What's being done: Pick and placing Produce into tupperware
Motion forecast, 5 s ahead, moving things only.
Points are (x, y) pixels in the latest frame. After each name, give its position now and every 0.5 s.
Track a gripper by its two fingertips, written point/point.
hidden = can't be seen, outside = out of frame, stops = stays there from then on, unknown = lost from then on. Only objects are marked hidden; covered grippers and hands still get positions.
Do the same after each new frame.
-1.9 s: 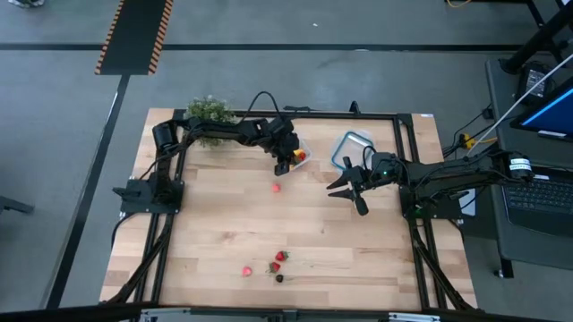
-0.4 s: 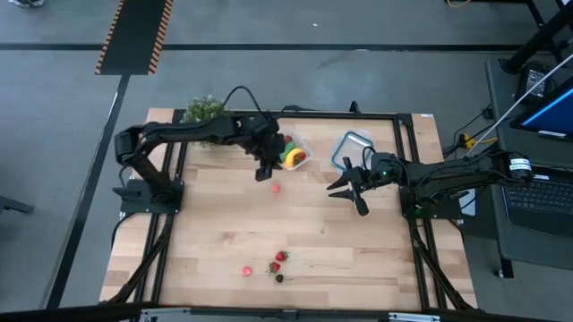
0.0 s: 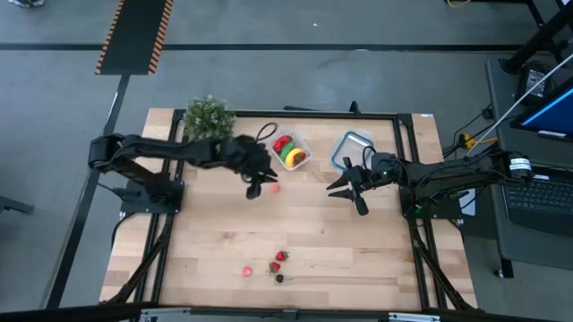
robot's left gripper: (278, 177)/(278, 181) (267, 198)/(266, 200) (260, 217)/(260, 219) (260, 219)/(260, 219) (260, 218)/(259, 224) (255, 229)/(253, 239) (252, 254)/(250, 264) (247, 272)/(246, 282) (244, 262)/(244, 272) (244, 266)/(243, 275) (245, 268)/(244, 277)
robot's right gripper: (328, 196)/(327, 190) (325, 205)/(323, 199) (313, 216)/(311, 210) (312, 217)/(310, 211) (313, 218)/(311, 212) (314, 220)/(311, 214) (317, 230)/(314, 224) (319, 238)/(316, 232) stops

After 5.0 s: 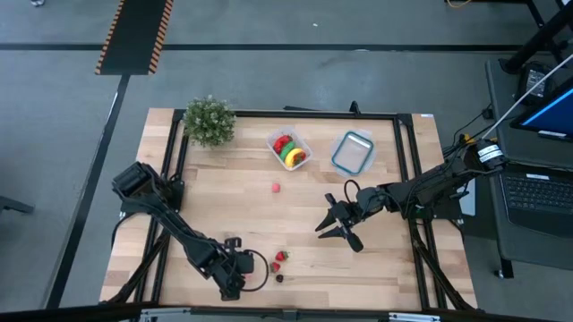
small pink fruit: (247, 271) (247, 271) (247, 271) hidden (252, 246) (256, 241) (261, 235) (269, 229) (277, 223) (281, 219) (281, 219)
robot's left gripper: (245, 268)/(244, 277) (245, 268)/(245, 277) (246, 269)/(246, 273) (243, 264)/(242, 266) (251, 250)/(251, 253) (256, 241)/(256, 244) (264, 234)/(263, 236) (276, 220)/(275, 223) (283, 220)/(282, 222) stops
robot's right gripper: (319, 238)/(316, 232) (319, 238)/(316, 232) (319, 238)/(316, 232) (319, 238)/(316, 232) (319, 238)/(316, 232) (319, 238)/(316, 232) (318, 237)/(314, 231) (308, 231)/(305, 222) (289, 231)/(285, 217) (282, 227)/(279, 212) (282, 225)/(279, 213)

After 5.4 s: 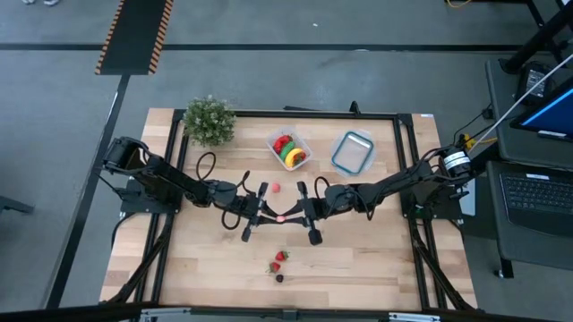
small pink fruit: (280, 218) (280, 218) (285, 216) (291, 211) (299, 204) (308, 188) (301, 160) (292, 153) hidden hidden hidden
robot's left gripper: (283, 220)/(283, 221) (284, 218)/(282, 224) (284, 209)/(282, 219) (278, 200)/(277, 211) (269, 201)/(268, 211) (270, 197)/(269, 208) (271, 191)/(270, 201) stops
robot's right gripper: (281, 221)/(280, 218) (281, 221)/(280, 218) (283, 218)/(283, 215) (290, 215)/(290, 213) (299, 206)/(299, 204) (308, 190)/(308, 188) (303, 162)/(304, 161) (291, 153)/(291, 152) (291, 146)/(291, 145) stops

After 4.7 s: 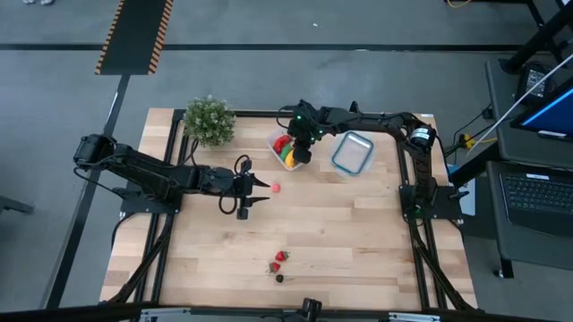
robot's right gripper: (294, 146)/(295, 145) (294, 147)/(294, 145) (294, 152)/(296, 146) (295, 149)/(298, 141) (291, 157)/(292, 149) (311, 167)/(311, 158) (326, 178)/(326, 168) (329, 182)/(329, 173) (322, 203)/(321, 193) (306, 236)/(304, 225) (294, 249)/(291, 237)

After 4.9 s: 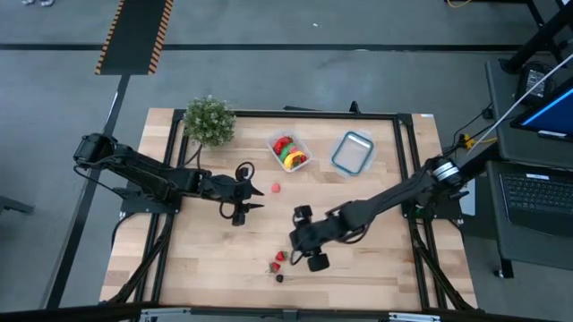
red strawberry: (281, 256) hidden hidden hidden hidden hidden hidden hidden hidden hidden (301, 213)
robot's right gripper: (296, 248)/(293, 237) (291, 254)/(286, 238) (287, 258)/(281, 243) (285, 264)/(278, 249) (282, 266)/(275, 252) (283, 263)/(276, 249) (283, 259)/(278, 250) (283, 255)/(280, 248) (281, 240)/(279, 232) (287, 230)/(285, 222) (296, 219)/(295, 211)

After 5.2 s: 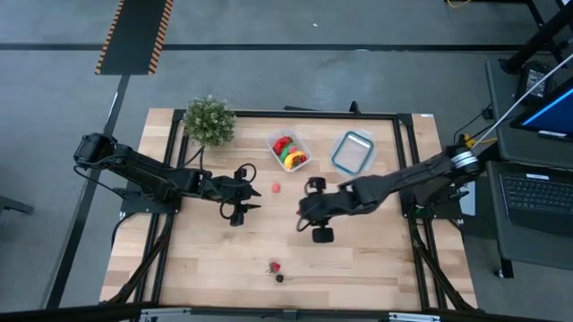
red strawberry: (301, 213) (316, 207) (330, 203) (338, 199) (337, 187) (333, 181) (322, 173) hidden hidden hidden hidden
robot's right gripper: (302, 217)/(301, 209) (318, 207)/(318, 199) (328, 208)/(328, 200) (337, 207)/(336, 199) (336, 190)/(337, 183) (330, 185)/(333, 179) (323, 178)/(326, 172) (305, 167)/(307, 161) (295, 157)/(296, 151) (284, 154)/(286, 148) (285, 156)/(287, 150)

